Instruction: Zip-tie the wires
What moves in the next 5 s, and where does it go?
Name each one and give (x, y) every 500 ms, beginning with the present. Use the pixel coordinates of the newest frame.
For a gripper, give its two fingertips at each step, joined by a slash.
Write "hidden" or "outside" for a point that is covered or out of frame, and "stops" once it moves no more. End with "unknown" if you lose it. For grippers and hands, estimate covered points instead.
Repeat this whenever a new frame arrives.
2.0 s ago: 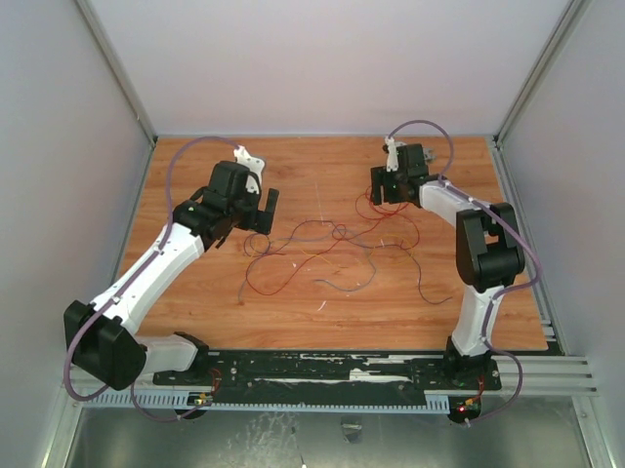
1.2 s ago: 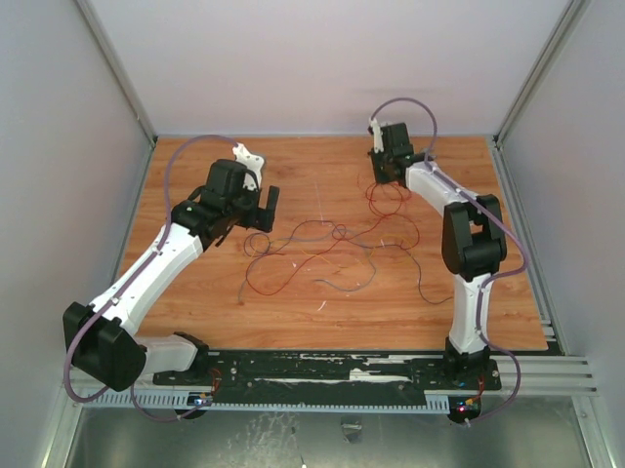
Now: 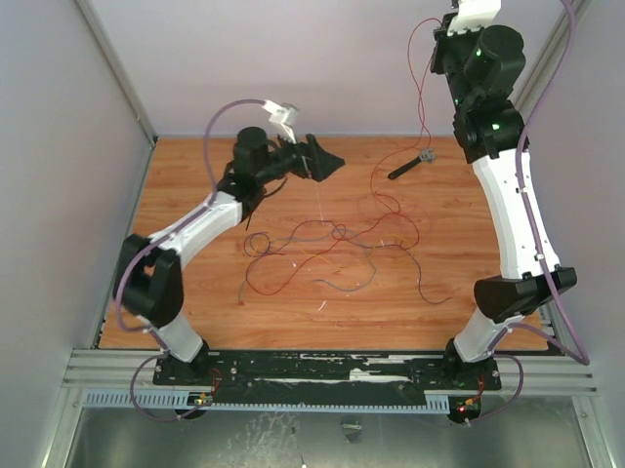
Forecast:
red wire: (413, 109) (423, 102) (430, 105) (426, 112) (398, 128) (370, 144) (358, 128) (347, 110) (319, 138) (314, 164) (316, 170)
left gripper: (311, 135)/(345, 162) (363, 155)/(386, 185) (382, 178)/(392, 192) (378, 181)/(380, 185) (326, 142)/(328, 146) (274, 103)/(275, 107) (288, 75)/(289, 79) (307, 49)/(309, 53) (320, 58)/(322, 62) (322, 70)/(323, 74) (321, 72)/(322, 76)
right gripper: (436, 31)/(439, 33) (447, 26)/(450, 28) (457, 30)/(460, 32) (461, 45)/(463, 47) (450, 82)/(452, 85) (439, 119)/(441, 123) (416, 116)/(418, 120) (392, 108)/(392, 112) (387, 124)/(402, 127) (354, 178)/(379, 179) (332, 193)/(355, 196)

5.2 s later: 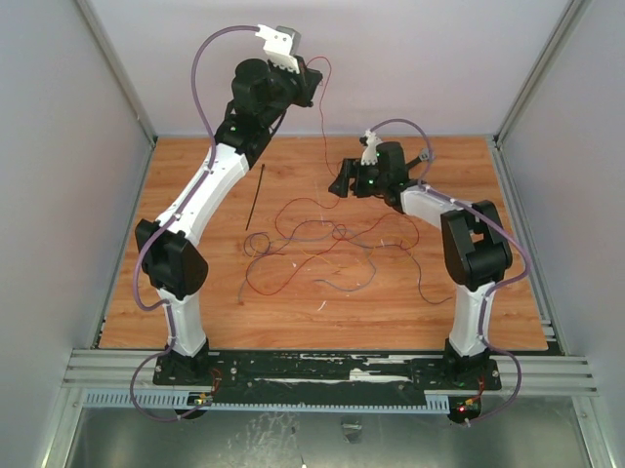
red wire: (316, 170) (318, 167) (333, 146) (362, 115) (371, 134) (378, 154) (379, 173) (379, 192) (377, 207) (368, 221) (351, 234)
left gripper: (321, 72)/(322, 76) (315, 71)/(316, 75) (287, 70)/(288, 74) (243, 84)/(244, 88) (234, 118)/(235, 122) (228, 151)/(229, 155) (234, 178)/(235, 182) (241, 206)/(242, 209) (244, 231)/(245, 234) (252, 253)/(252, 255) (255, 253)/(255, 256)
right gripper: (329, 190)/(351, 195) (337, 187)/(339, 190) (369, 165)/(371, 168) (420, 146)/(422, 150) (445, 164)/(447, 168) (466, 181)/(469, 185) (470, 195)/(474, 199) (474, 209)/(478, 212) (477, 220)/(481, 222) (472, 225)/(476, 228) (453, 234)/(457, 235)

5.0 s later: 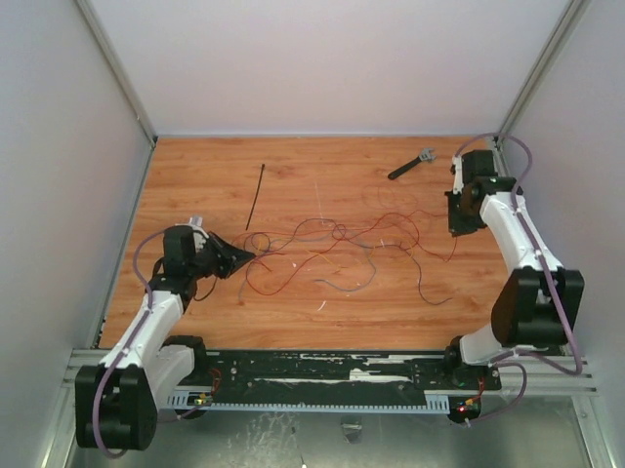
red wire: (350, 235) (346, 241) (347, 246) (350, 250) stops
left gripper: (255, 254)/(255, 256) (254, 260)/(254, 263) (251, 260)/(254, 264) (245, 254)/(253, 260) (206, 207)/(243, 227) (205, 203)/(245, 221) (208, 204)/(249, 223) stops
right gripper: (452, 234)/(456, 235) (447, 244)/(451, 244) (444, 244)/(456, 244) (441, 238)/(468, 237) (437, 209)/(456, 209) (413, 202)/(430, 199) (412, 207)/(427, 205) stops

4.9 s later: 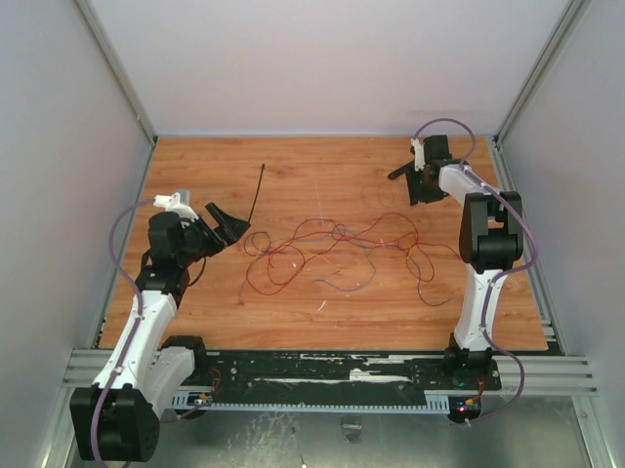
thin pink wire: (394, 205) (394, 205) (394, 205) (395, 203) (395, 201) (395, 201) (395, 200) (394, 169) (393, 114) (397, 87) (397, 96)
left gripper: (210, 203)/(250, 223) (210, 203)/(250, 223) (212, 203)/(252, 224) (218, 188)/(261, 212) (227, 174)/(271, 200) (234, 170)/(278, 197) (236, 169)/(279, 196) (241, 157)/(286, 185) (249, 137)/(295, 165) (255, 123)/(303, 152) (265, 127)/(315, 154)
right gripper: (411, 205)/(425, 203) (411, 207)/(423, 204) (415, 206)/(421, 206) (421, 182)/(425, 183) (416, 172)/(424, 171) (400, 184)/(413, 182) (399, 184)/(406, 183) (405, 143)/(408, 144) (416, 72)/(418, 74) (417, 30)/(417, 34) (413, 37)/(412, 41)

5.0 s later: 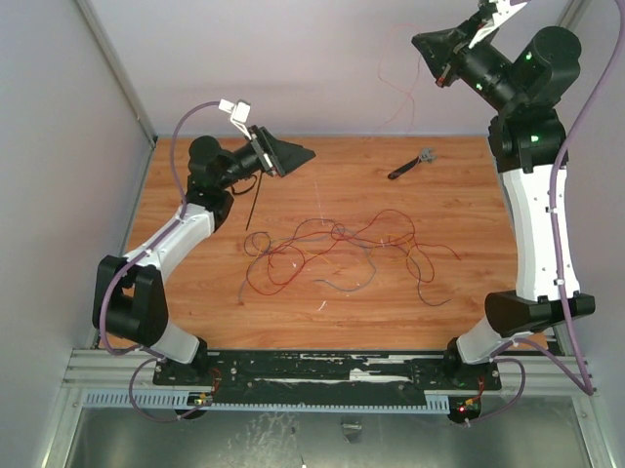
thin pink wire: (396, 97) (395, 104) (394, 108) (394, 110) (392, 113) (389, 119) (386, 128) (383, 136) (380, 147) (375, 167) (368, 174)
left gripper: (266, 128)/(315, 154) (324, 150)/(338, 161) (362, 169)/(368, 181) (369, 184)/(371, 194) (371, 194)/(372, 200) (364, 178)/(366, 182) (354, 144)/(356, 150) (344, 110)/(346, 117) (340, 93)/(343, 100) (339, 86)/(342, 93) (338, 83)/(341, 90)
right gripper: (413, 37)/(412, 41) (408, 46)/(407, 50) (410, 46)/(409, 51) (409, 48)/(408, 53) (410, 50)/(409, 55) (410, 69)/(411, 77) (409, 102)/(413, 116) (407, 135)/(415, 154) (395, 173)/(407, 192) (374, 228)/(393, 243) (368, 245)/(388, 261)

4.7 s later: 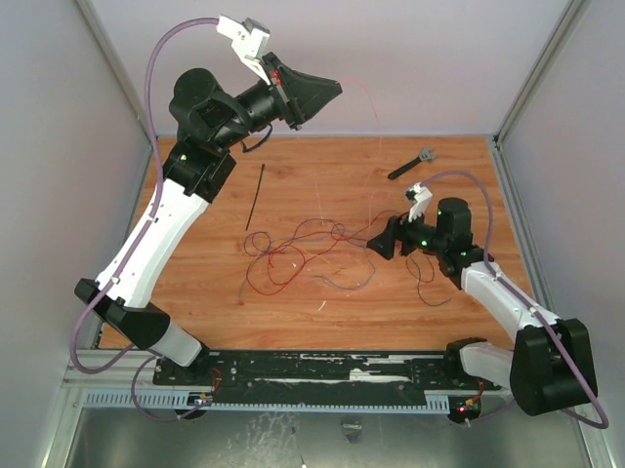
thin pink wire: (372, 173) (366, 175) (362, 178) (360, 180) (356, 174) (355, 176) (356, 194) (359, 224) (357, 240) (353, 247) (351, 254)
left gripper: (339, 84)/(342, 91) (337, 82)/(340, 89) (335, 80)/(338, 88) (332, 79)/(335, 87) (317, 84)/(320, 91) (269, 124)/(271, 129) (231, 177)/(232, 181) (236, 222)/(237, 226) (240, 246)/(241, 250) (243, 254)/(243, 258) (243, 260)/(243, 264)
right gripper: (367, 244)/(389, 258) (368, 246)/(388, 262) (365, 254)/(385, 269) (359, 268)/(378, 281) (368, 250)/(377, 256) (426, 214)/(428, 218) (477, 200)/(479, 204) (477, 223)/(479, 227) (469, 235)/(471, 239) (458, 243)/(461, 246) (453, 247)/(456, 250)

